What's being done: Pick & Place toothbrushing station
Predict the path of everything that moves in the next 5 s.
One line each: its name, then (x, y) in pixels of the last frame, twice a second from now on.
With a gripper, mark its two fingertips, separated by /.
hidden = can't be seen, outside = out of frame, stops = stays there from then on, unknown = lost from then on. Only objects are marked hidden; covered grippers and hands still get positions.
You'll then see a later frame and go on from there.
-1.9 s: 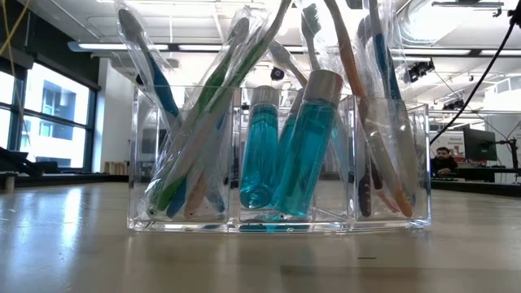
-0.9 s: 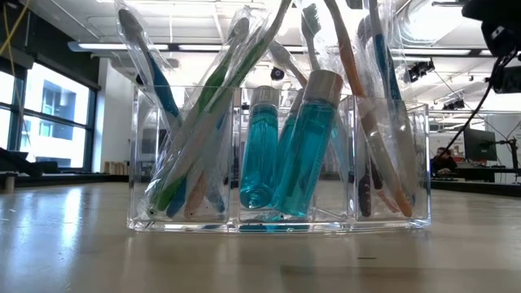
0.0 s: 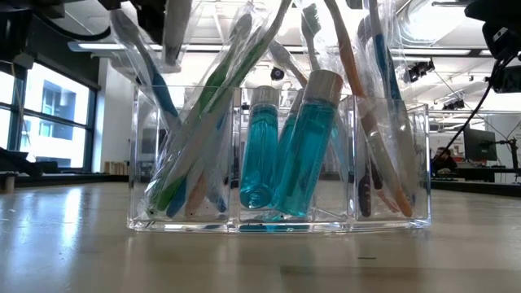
wrapped maroon and white toothbrush: (177, 16) (184, 3) hidden (177, 7) (185, 16) (189, 39) (186, 54) (185, 62) (181, 75) (186, 77) (186, 77)
clear acrylic organizer with toiletries: (278, 160) (278, 160) (278, 160) (278, 160) (254, 159) (250, 159) (250, 159) (250, 159) (246, 159) stops
left gripper: (186, 0)/(167, 10) outside outside outside (210, 0)/(191, 0) (243, 4)/(221, 11) (255, 10)/(235, 25) (255, 15)/(241, 32) (260, 3)/(243, 30) (236, 0)/(224, 15) outside
right gripper: (465, 11)/(470, 15) (466, 11)/(471, 16) (471, 12)/(475, 16) (473, 9)/(477, 14) (481, 2)/(485, 6) outside outside outside outside outside outside

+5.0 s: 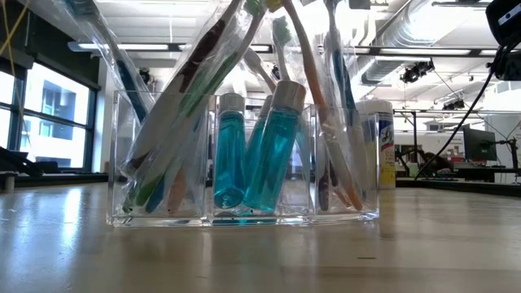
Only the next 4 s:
left gripper: outside outside outside outside (53, 2)/(59, 12) (60, 16)/(61, 23) (67, 29)/(63, 35) (79, 35)/(72, 41) (81, 36)/(75, 42)
right gripper: outside outside outside outside (422, 0)/(427, 5) (414, 19)/(419, 24) (406, 38)/(410, 44) (403, 53)/(407, 59) (404, 54)/(408, 60)

